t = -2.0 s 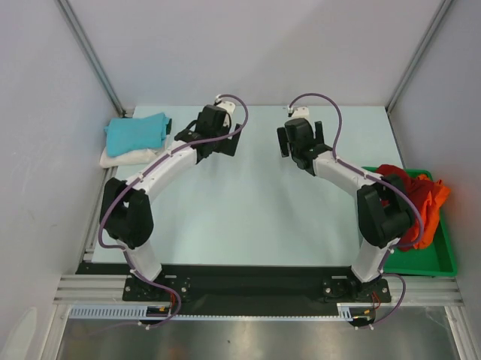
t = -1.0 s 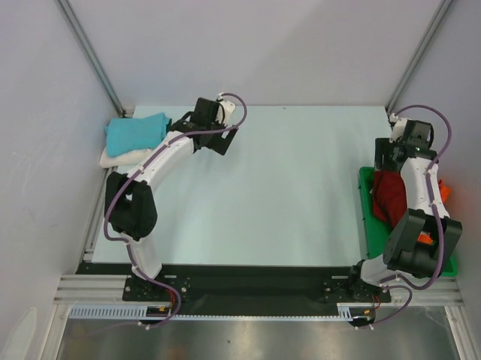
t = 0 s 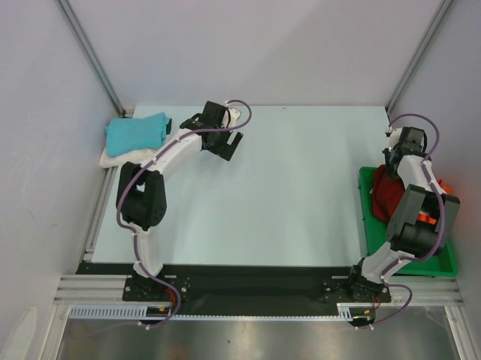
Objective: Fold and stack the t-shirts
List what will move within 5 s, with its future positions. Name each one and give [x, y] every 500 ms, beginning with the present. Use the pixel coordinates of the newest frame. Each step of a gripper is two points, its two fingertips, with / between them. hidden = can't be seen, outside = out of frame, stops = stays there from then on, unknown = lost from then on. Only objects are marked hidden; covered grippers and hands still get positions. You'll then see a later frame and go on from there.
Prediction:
dark red t-shirt: [400, 201] [400, 197] [391, 182] [319, 141] [262, 127] [263, 158] [263, 167] [261, 169] [261, 163] [261, 166] [257, 180]
robot's left gripper: [210, 145]/[230, 156] [211, 143]/[231, 154] [215, 141]/[234, 152] [198, 146]/[218, 156] [180, 146]/[201, 154] [190, 144]/[209, 153] [209, 156]/[221, 163] [209, 162]/[209, 162] [190, 136]/[190, 136] [169, 120]/[169, 120] [192, 150]/[192, 150]
robot's right gripper: [394, 176]/[399, 176] [399, 168]/[399, 168] [394, 133]/[394, 133] [326, 81]/[326, 81] [308, 68]/[308, 68] [332, 148]/[332, 148] [335, 142]/[335, 142] [336, 143]/[336, 143] [342, 122]/[342, 122] [347, 127]/[347, 127] [333, 140]/[333, 140]

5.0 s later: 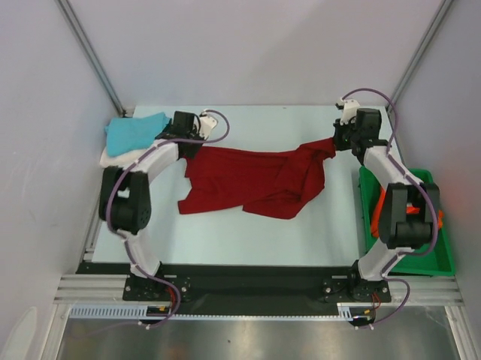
robot's left gripper: [192, 150]/[192, 150] [175, 153]/[186, 158] [184, 168]/[192, 170] [187, 167]/[192, 168] [190, 168]/[190, 168] [184, 166]/[192, 167] [187, 169]/[194, 170] [190, 171]/[192, 172] [189, 168]/[192, 169] [189, 168]/[189, 168] [179, 172]/[179, 172]
robot's right gripper: [333, 140]/[333, 140] [319, 133]/[319, 133] [317, 135]/[317, 135] [315, 136]/[315, 136] [315, 136]/[315, 136] [316, 138]/[316, 138] [316, 138]/[316, 138] [315, 138]/[315, 138] [315, 138]/[315, 138] [315, 137]/[315, 137] [338, 138]/[340, 137]

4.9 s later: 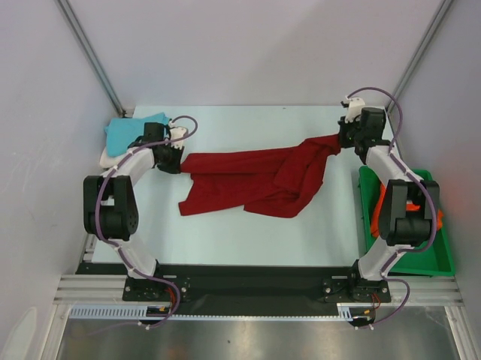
dark red t-shirt: [259, 180] [256, 182] [256, 182] [256, 182] [256, 182] [256, 182] [256, 182] [256, 181] [260, 177] [267, 157] [283, 138]
robot's left gripper: [179, 172]/[179, 172] [187, 171]/[187, 171] [188, 173]/[188, 173] [188, 175]/[188, 175] [187, 175]/[187, 175] [188, 177]/[188, 177] [187, 178]/[187, 178] [189, 178]/[189, 178] [193, 166]/[193, 166] [181, 132]/[181, 132] [144, 84]/[144, 84]
robot's right gripper: [338, 136]/[338, 136] [310, 134]/[320, 122] [275, 172]/[272, 161] [277, 187]/[273, 178] [276, 186]/[272, 178] [274, 188]/[270, 182] [275, 188]/[275, 188] [281, 162]/[281, 162] [314, 124]/[314, 124] [356, 78]/[356, 78] [413, 42]/[413, 42]

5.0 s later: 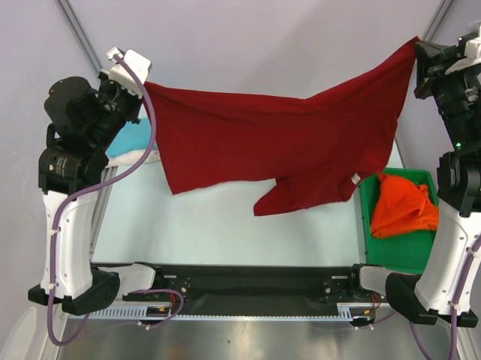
dark red t-shirt: [284, 137] [271, 127] [256, 117] [282, 142] [264, 195] [255, 219] [254, 205] [252, 190] [250, 185] stops
robot's left gripper: [140, 83]/[140, 83] [118, 62]/[118, 62] [91, 57]/[91, 57] [15, 64]/[15, 64] [140, 118]/[140, 118] [178, 150]/[178, 150] [177, 129]/[177, 129] [178, 127]/[178, 127] [173, 122]/[173, 122] stops
robot's right gripper: [419, 40]/[419, 40] [410, 16]/[410, 16] [460, 2]/[460, 2] outside [389, 50]/[389, 50] [315, 118]/[315, 118] [317, 97]/[317, 97] [314, 94]/[314, 94] [305, 91]/[305, 91] [313, 102]/[313, 102] [311, 87]/[311, 87]

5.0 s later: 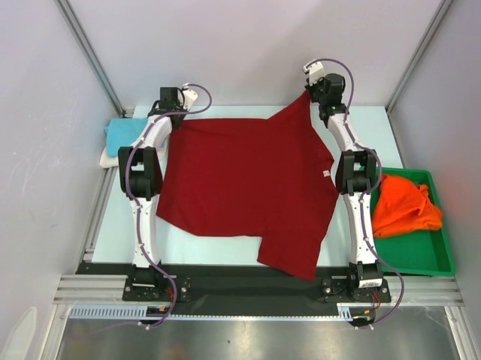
dark red t-shirt: [252, 182] [249, 183] [250, 186] [251, 189] [251, 195] [252, 200] stops
robot's left gripper: [173, 121]/[173, 121] [171, 120]/[171, 120] [174, 120]/[174, 120] [171, 125]/[171, 125] [167, 141]/[167, 141] [164, 167]/[164, 167] [165, 170]/[169, 173] [173, 157]/[177, 160] [184, 164]/[184, 164] [184, 165]/[184, 165] [184, 170]/[184, 170]
robot's right gripper: [311, 87]/[311, 87] [304, 94]/[304, 94] [315, 91]/[315, 91] [318, 111]/[318, 111] [321, 132]/[321, 132] [319, 167]/[319, 167] [311, 172]/[319, 166] [296, 163]/[302, 157] [290, 162]/[296, 156] [286, 171]/[291, 165] [285, 167]/[288, 164]

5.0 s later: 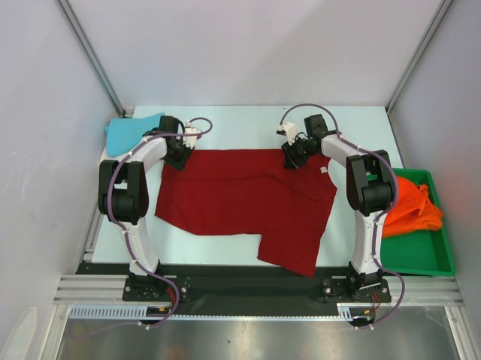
robot's left gripper: [184, 170]/[184, 170] [184, 172]/[184, 172] [184, 171]/[184, 171] [184, 163]/[184, 163] [186, 161]/[186, 161] [186, 161]/[186, 161] [186, 156]/[186, 156] stops
robot's right gripper: [285, 167]/[288, 164] [284, 169]/[284, 169] [271, 179]/[271, 179] [280, 180]/[283, 176] [308, 151]/[313, 148] [315, 149]/[319, 147] [320, 136]/[324, 134] [317, 132]/[325, 128] [318, 143]/[325, 139] [317, 146]/[324, 143] [320, 143]/[320, 143]

